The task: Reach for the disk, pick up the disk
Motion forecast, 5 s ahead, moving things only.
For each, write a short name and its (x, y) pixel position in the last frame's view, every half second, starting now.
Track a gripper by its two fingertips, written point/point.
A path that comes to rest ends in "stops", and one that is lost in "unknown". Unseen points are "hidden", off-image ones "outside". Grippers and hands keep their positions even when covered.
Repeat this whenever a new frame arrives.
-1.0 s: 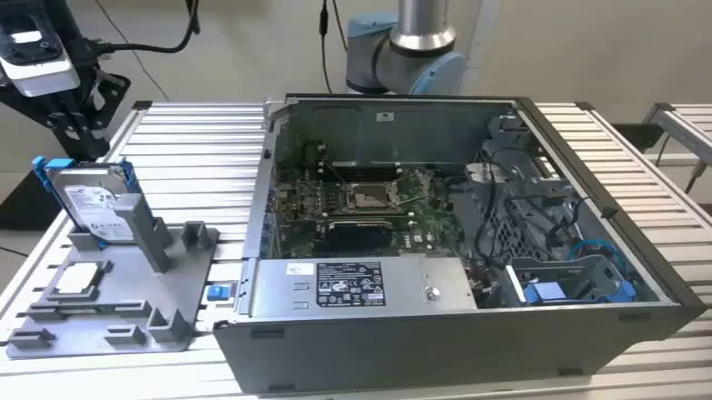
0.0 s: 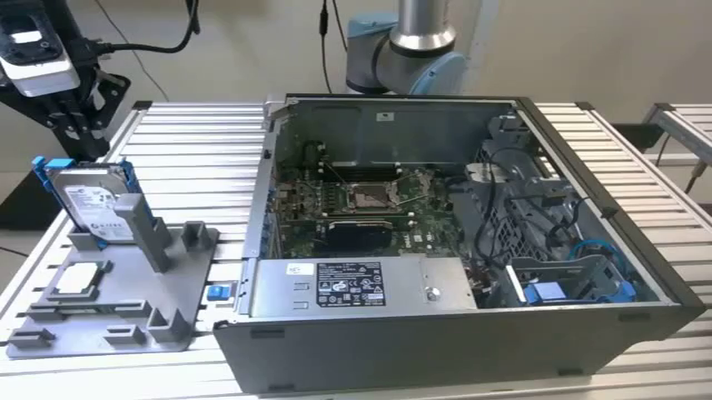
black two-finger gripper: (85, 161)/(100, 156) (77, 160)/(92, 155) (69, 159)/(83, 154) (62, 158)/(75, 153) (54, 157)/(67, 153) (51, 157)/(63, 152) stops

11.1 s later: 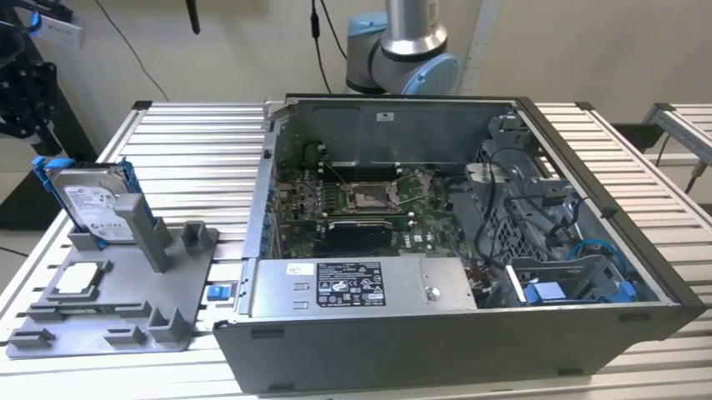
black two-finger gripper: (53, 157)/(59, 151) (53, 157)/(59, 151) (53, 157)/(59, 150) (50, 159)/(60, 148) (47, 161)/(62, 146) (44, 163)/(63, 144) (43, 165)/(65, 143) (46, 169)/(68, 147) (50, 172)/(71, 151) (55, 176)/(75, 155) (59, 180)/(79, 159)

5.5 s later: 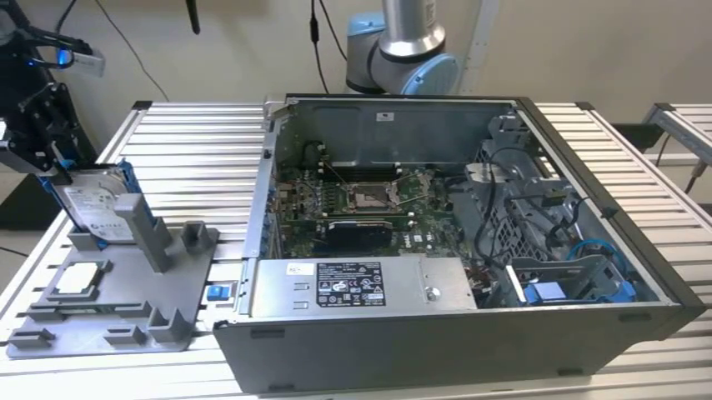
black two-finger gripper: (63, 184)/(82, 163) (68, 188)/(86, 168) (71, 193)/(89, 172) (74, 197)/(92, 176) (77, 201)/(95, 180) (79, 203)/(96, 182) (79, 205)/(97, 184) (80, 206)/(98, 185) stops

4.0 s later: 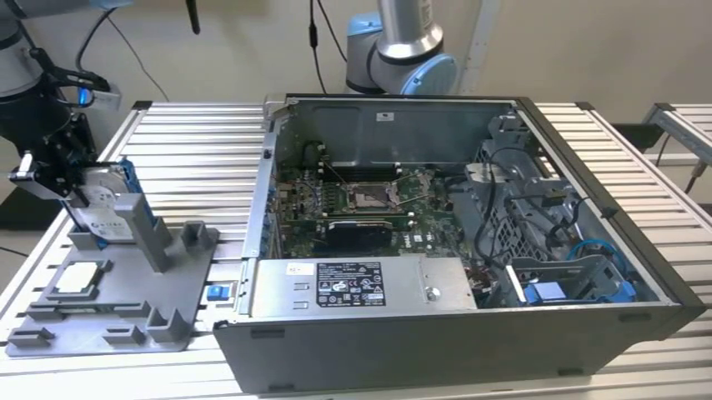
hard disk in blue caddy: (98, 202) (99, 201) (100, 199) (101, 198) (101, 198) (101, 198) (101, 198) (101, 197) (100, 195) (96, 191) (92, 183)
black two-finger gripper: (81, 208)/(99, 187) (82, 207)/(97, 188) (83, 206)/(95, 190) (83, 204)/(92, 191) (83, 204)/(92, 191) (83, 204)/(92, 191) (83, 204)/(92, 191) (83, 204)/(92, 190) (81, 201)/(90, 188) (77, 197)/(86, 183) (71, 187)/(80, 174)

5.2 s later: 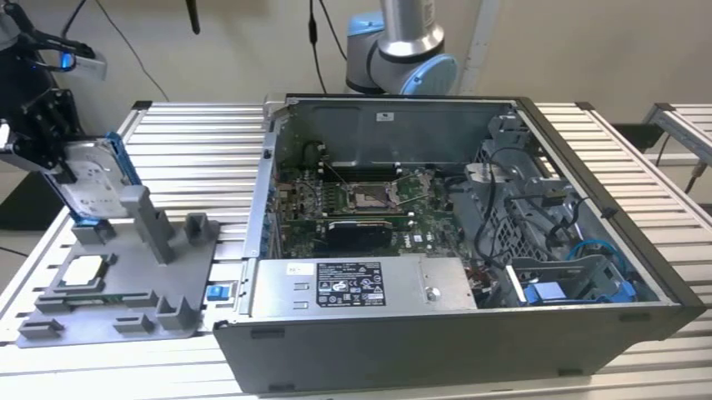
hard disk in blue caddy: (90, 179) (85, 169) (82, 162) (80, 157) (79, 154) (77, 150) (74, 143) (69, 133) (65, 125) stops
black two-finger gripper: (68, 183)/(77, 170) (61, 173)/(70, 160) (57, 166)/(66, 153) (55, 161)/(63, 148) (53, 158)/(62, 145) (49, 154)/(58, 141) (44, 147)/(53, 134) (39, 138)/(48, 124) (33, 129)/(42, 116) stops

